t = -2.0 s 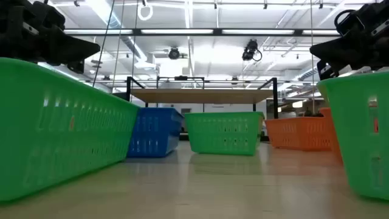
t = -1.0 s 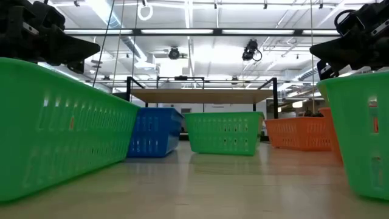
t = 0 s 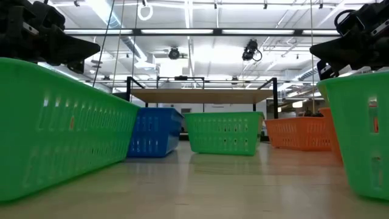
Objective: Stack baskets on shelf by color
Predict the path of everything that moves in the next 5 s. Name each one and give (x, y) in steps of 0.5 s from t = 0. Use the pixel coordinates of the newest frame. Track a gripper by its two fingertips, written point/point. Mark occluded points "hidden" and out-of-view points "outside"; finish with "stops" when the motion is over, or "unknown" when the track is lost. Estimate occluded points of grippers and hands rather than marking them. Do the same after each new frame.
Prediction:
orange plastic basket: (301, 134) (301, 134) (301, 134) (301, 134) (301, 134) (301, 134) (301, 134) (301, 134) (301, 134) (301, 134) (306, 124)
robot's left gripper: (99, 49)/(98, 48) (99, 49)/(98, 48) (99, 34)/(98, 33) (98, 20)/(96, 18) (101, 25)/(96, 18) (109, 25)/(103, 15) (124, 35)/(119, 25) (128, 37)/(124, 29) stops
robot's right gripper: (310, 51)/(310, 52) (310, 51)/(310, 52) (310, 51)/(310, 52) (310, 45)/(309, 46) (311, 18)/(311, 19) (310, 16)/(309, 17) (294, 33)/(290, 46) (268, 49)/(270, 60) (263, 81)/(271, 89) (280, 112)/(292, 115) (288, 139)/(296, 136)

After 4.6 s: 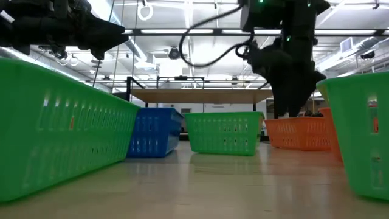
orange plastic basket: (301, 134) (308, 121) (315, 109) (308, 74) (265, 55) (246, 65) (246, 76) (246, 78) (246, 81) stops
robot's right gripper: (282, 119)/(293, 120) (291, 139)/(297, 137) (313, 113)/(313, 113) (300, 68)/(300, 68) (252, 41)/(252, 41) (246, 70)/(246, 70) (248, 73)/(248, 73) (249, 74)/(248, 73) (250, 74)/(250, 73) (249, 73)/(248, 71) (240, 58)/(241, 57)

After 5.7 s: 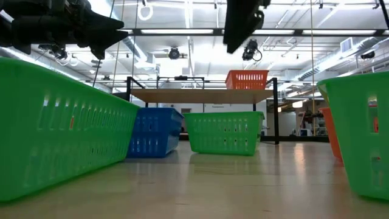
green plastic basket: (224, 133) (224, 133) (224, 133) (226, 122) (206, 75) (196, 51) (200, 64) (203, 76) (204, 80) stops
robot's right gripper: (227, 48)/(230, 56) (221, 100)/(226, 103) (222, 134)/(226, 131) (227, 119)/(227, 119) (202, 43)/(202, 43) (200, 55)/(200, 55) (204, 71)/(204, 71) (206, 80)/(206, 80) (204, 79)/(204, 79) (192, 40)/(193, 42) (158, 26)/(161, 34)

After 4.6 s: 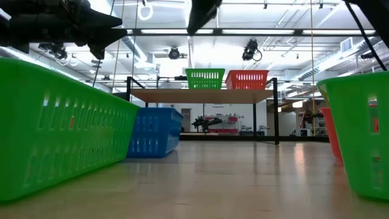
blue plastic basket: (150, 132) (150, 132) (150, 132) (150, 132) (143, 132) (140, 119) (145, 88) (151, 57) (156, 66) (160, 72) (160, 74)
green plastic basket: (61, 128) (61, 128) (61, 128) (61, 128) (52, 128) (44, 128) stops
robot's left gripper: (127, 31)/(122, 21) (126, 37)/(120, 27) (124, 48)/(119, 37) (123, 44)/(117, 31) (123, 38)/(116, 25) (123, 38)/(116, 26) (124, 33)/(117, 20) (123, 28)/(115, 15) (123, 27)/(115, 14) (123, 18)/(115, 5) (123, 16)/(114, 3)
robot's right gripper: (188, 31)/(189, 35) (152, 30)/(157, 39) (153, 85)/(158, 91) (143, 83)/(149, 90) (157, 125)/(162, 124) (156, 122)/(156, 122) (167, 72)/(167, 72) (164, 56)/(164, 56) (166, 68)/(167, 68) (168, 71)/(168, 70) (168, 71)/(169, 70)

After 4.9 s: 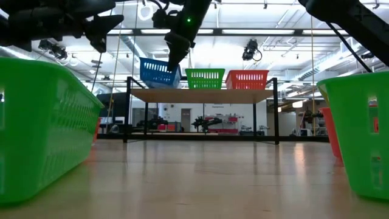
robot's left gripper: (123, 16)/(114, 4) (123, 16)/(114, 3) (123, 16)/(114, 3) (123, 21)/(115, 9) (114, 42)/(106, 30) (115, 34)/(106, 21) (114, 34)/(107, 20) (112, 17)/(102, 1) (108, 12)/outside (109, 4)/outside outside
robot's right gripper: (168, 71)/(169, 70) (163, 68)/(165, 68) (162, 68)/(163, 67) (154, 36)/(158, 37) (188, 52)/(191, 58) (229, 47)/(229, 55) (264, 43)/(269, 51) outside/(334, 16) outside outside outside

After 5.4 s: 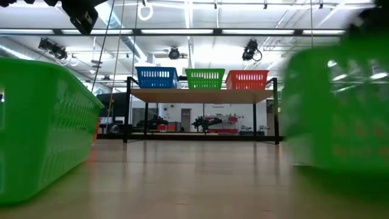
green plastic basket: (344, 106) (242, 61) (208, 37) (200, 39) (203, 51) (204, 61) (203, 66) (203, 66) (203, 66) stops
robot's right gripper: outside (239, 64)/(239, 65) (208, 44)/(208, 44) (200, 45)/(200, 45) (203, 58)/(203, 58) (201, 59)/(201, 59) (201, 59)/(201, 59) (201, 60)/(202, 60) (202, 57)/(202, 57) (201, 57)/(201, 57) (207, 72)/(206, 71)

